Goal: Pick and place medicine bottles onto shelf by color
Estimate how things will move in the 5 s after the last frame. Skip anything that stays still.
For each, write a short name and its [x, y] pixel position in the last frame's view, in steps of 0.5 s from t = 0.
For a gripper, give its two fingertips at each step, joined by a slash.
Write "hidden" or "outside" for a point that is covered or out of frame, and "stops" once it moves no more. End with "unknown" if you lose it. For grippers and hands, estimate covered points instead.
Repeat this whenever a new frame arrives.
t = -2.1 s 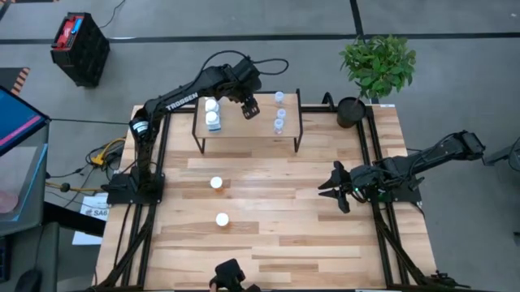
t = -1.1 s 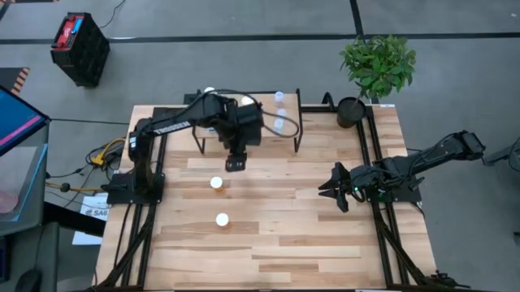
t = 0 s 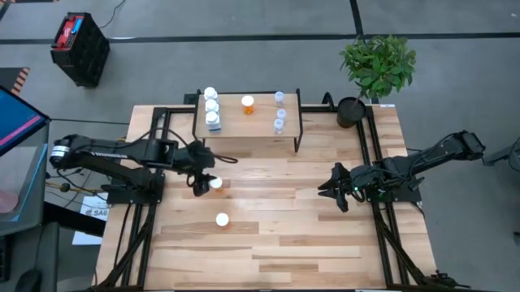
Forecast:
orange bottle with white cap: [217, 185] [217, 185] [217, 185] [217, 185] [217, 185] hidden [223, 187] [230, 162] hidden [249, 115] [249, 114]
robot's left gripper: [215, 167]/[217, 177] [217, 173]/[219, 186] [218, 175]/[220, 188] [217, 175]/[219, 189] [217, 178]/[218, 191] [221, 181]/[221, 191] [221, 182]/[222, 191] [229, 163]/[230, 173] [243, 119]/[245, 128] [245, 115]/[247, 124] [244, 115]/[246, 124]

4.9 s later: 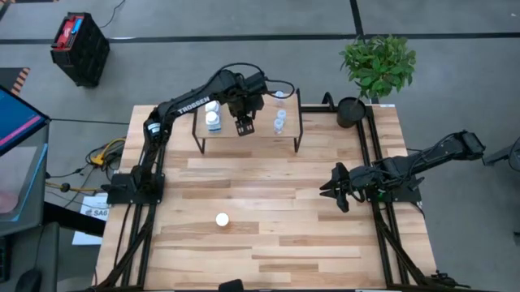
robot's left gripper: [243, 115]/[246, 124] [243, 111]/[246, 124] [243, 109]/[246, 123] [242, 109]/[245, 124] [248, 126]/[249, 141] [241, 139]/[243, 154] [244, 136]/[245, 151] [245, 126]/[246, 141] [249, 118]/[251, 133] [250, 123]/[251, 138] [232, 155]/[233, 170]

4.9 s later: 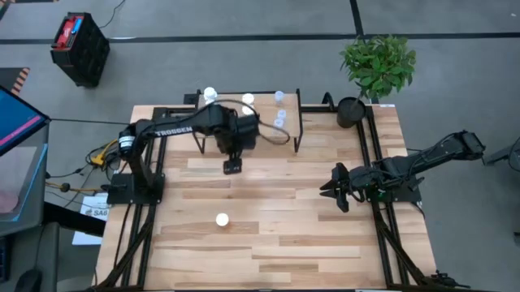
robot's left gripper: [236, 149]/[237, 164] [227, 171]/[226, 188] [223, 169]/[223, 187] [223, 163]/[223, 181] [223, 163]/[223, 181] [225, 164]/[225, 182] [219, 189]/[219, 208] [224, 207]/[224, 224] stops
robot's right gripper: [320, 194]/[320, 188] [312, 185]/[312, 180] [305, 140]/[309, 134] [288, 123]/[292, 119] [282, 117]/[286, 112] [294, 125]/[298, 120] [304, 161]/[306, 154] [325, 183]/[326, 176] stops

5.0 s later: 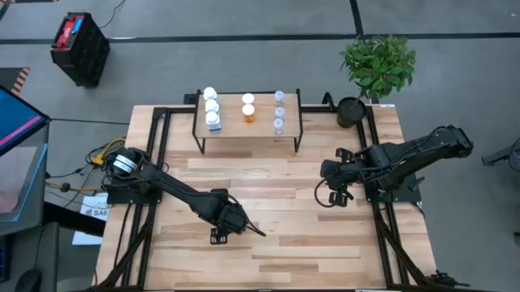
robot's left gripper: [224, 211]/[224, 227] [226, 210]/[225, 219] [242, 170]/[241, 180] [250, 124]/[251, 134] [248, 120]/[250, 129] [250, 121]/[251, 130] [248, 119]/[250, 129] [246, 115]/[249, 128] [247, 105]/[250, 120] [232, 114]/[237, 129] [207, 140]/[211, 155]
robot's right gripper: [326, 186]/[327, 179] [326, 186]/[327, 179] [329, 185]/[330, 178] [330, 185]/[332, 178] [331, 185]/[332, 178] [331, 185]/[333, 178] [331, 185]/[333, 178] [331, 185]/[333, 178] [331, 185]/[333, 178] [328, 185]/[330, 179] [333, 197]/[334, 190]

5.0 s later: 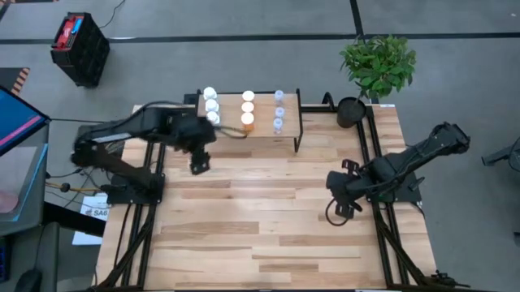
robot's left gripper: [207, 140]/[211, 155] [201, 167]/[205, 180] [212, 173]/[213, 186] [213, 174]/[213, 188] [213, 170]/[213, 185] [213, 170]/[213, 185] [213, 172]/[213, 187] [213, 172]/[214, 187] [211, 173]/[212, 187] [205, 161]/[208, 174] [202, 157]/[205, 170]
robot's right gripper: [333, 197]/[334, 190] [328, 204]/[329, 197] [319, 212]/[316, 204] [321, 207]/[317, 199] [335, 193]/[330, 186] [337, 195]/[333, 188] [328, 185]/[326, 178] stops

